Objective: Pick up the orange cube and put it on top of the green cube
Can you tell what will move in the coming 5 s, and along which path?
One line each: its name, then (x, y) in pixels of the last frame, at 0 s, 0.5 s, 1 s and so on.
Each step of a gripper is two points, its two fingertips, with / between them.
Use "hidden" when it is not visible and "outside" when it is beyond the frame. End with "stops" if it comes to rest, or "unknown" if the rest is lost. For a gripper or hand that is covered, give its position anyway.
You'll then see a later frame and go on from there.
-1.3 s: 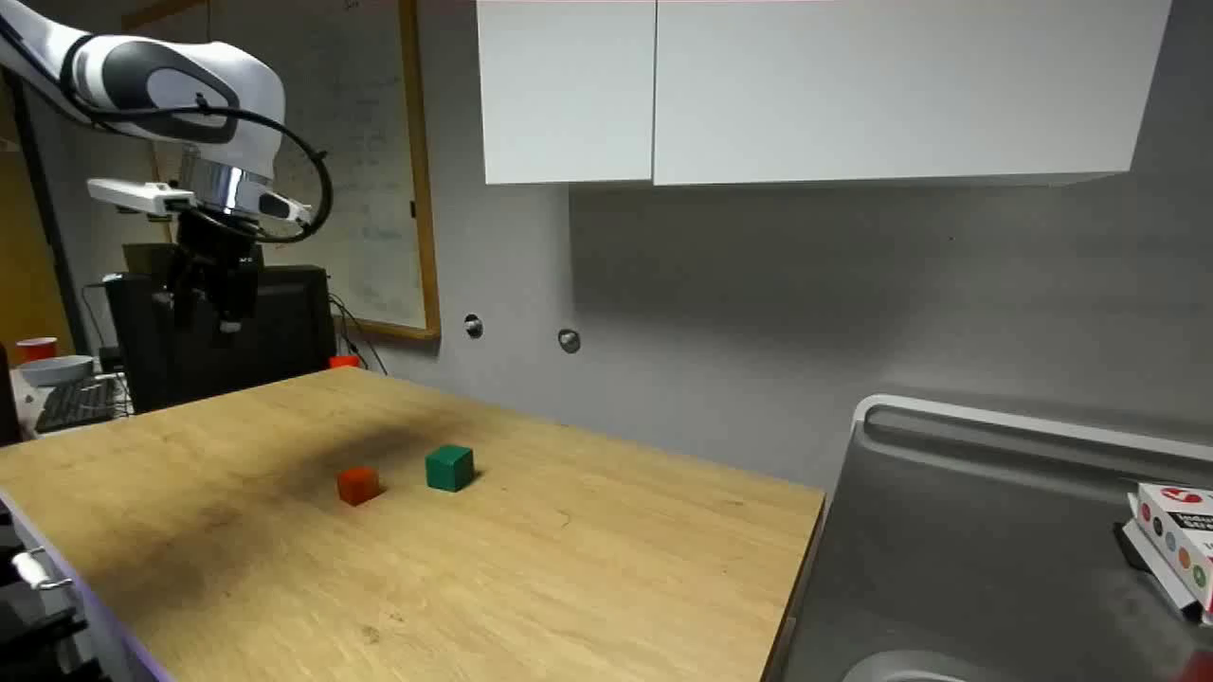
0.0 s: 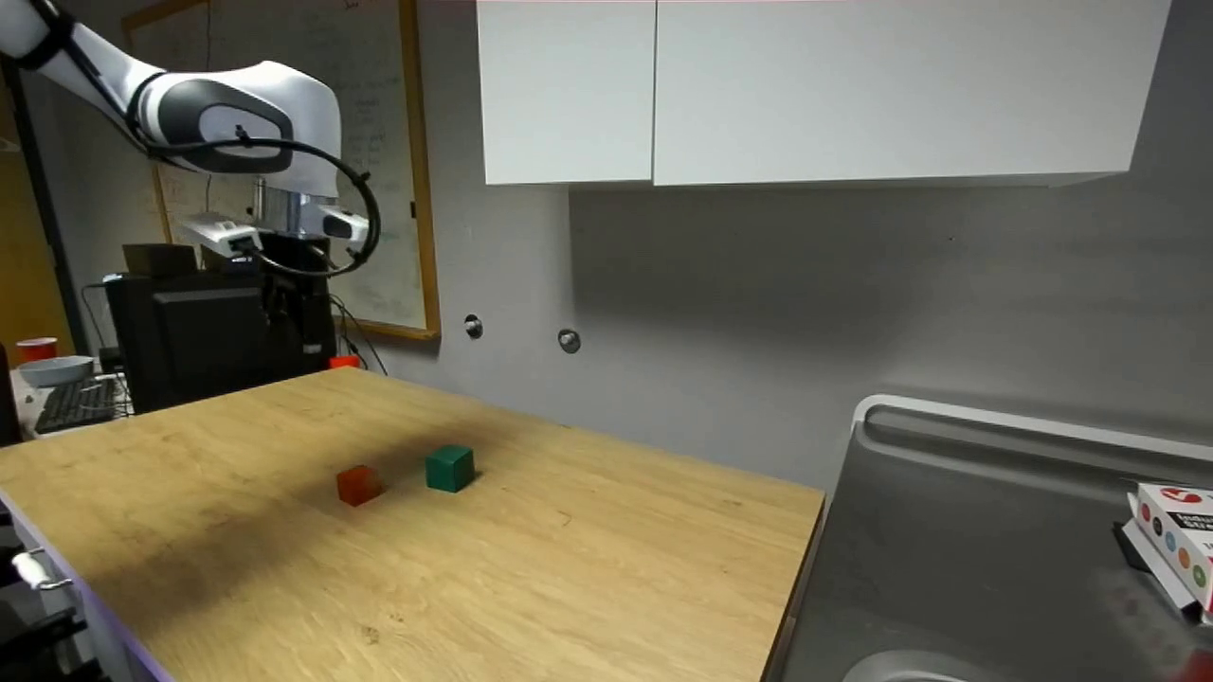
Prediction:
orange cube: (358, 485) (358, 485) (358, 485) (357, 485) (354, 485) (350, 485) (347, 485) (342, 486) stops
gripper: (306, 368)/(279, 348) (358, 427)/(339, 401) (360, 481)/(347, 452) (370, 496)/(359, 470) (376, 487)/(371, 475) (380, 471)/(380, 471) (372, 477)/(367, 462) (349, 485)/(353, 453) (335, 494)/(347, 461) (318, 504)/(329, 472) (324, 509)/(327, 494)

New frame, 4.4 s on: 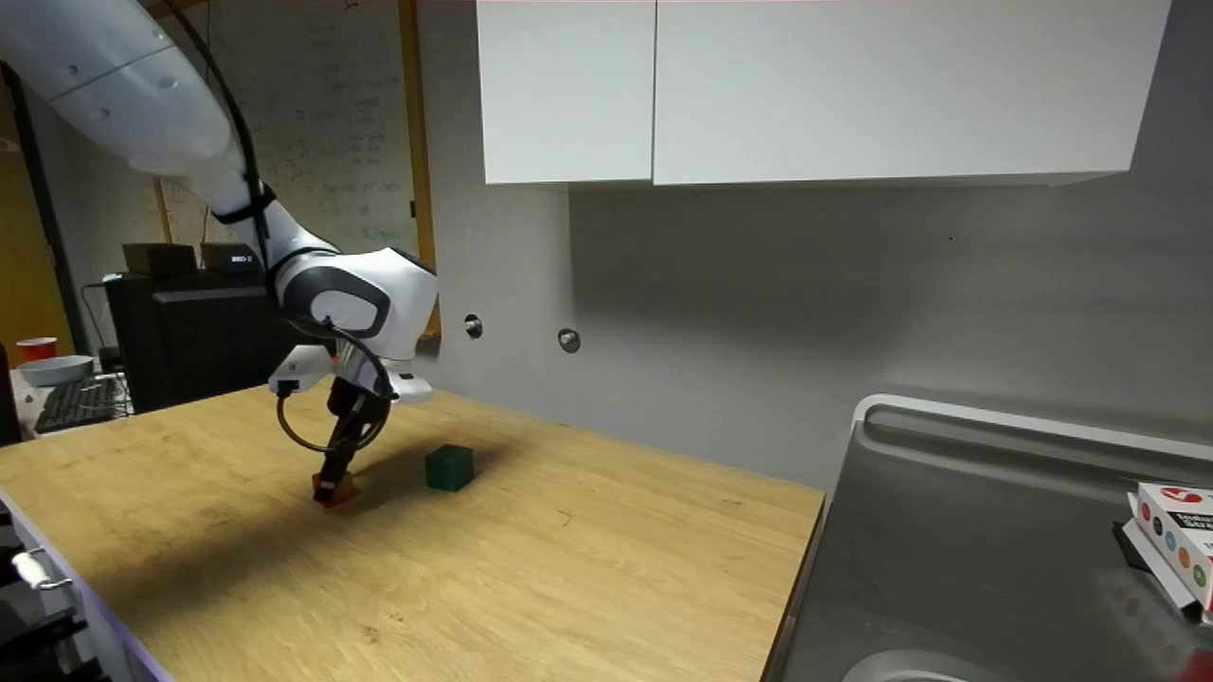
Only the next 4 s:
orange cube: (334, 489) (334, 491) (351, 467) (370, 443) (390, 434) (410, 430) (430, 426) (439, 428) (449, 430)
gripper: (320, 502)/(331, 470) (323, 510)/(326, 492) (332, 501)/(333, 488) (360, 459)/(360, 447) (393, 436)/(393, 424) (418, 425)/(418, 413) (423, 444)/(424, 432) (437, 449)/(437, 437) (442, 445)/(442, 433)

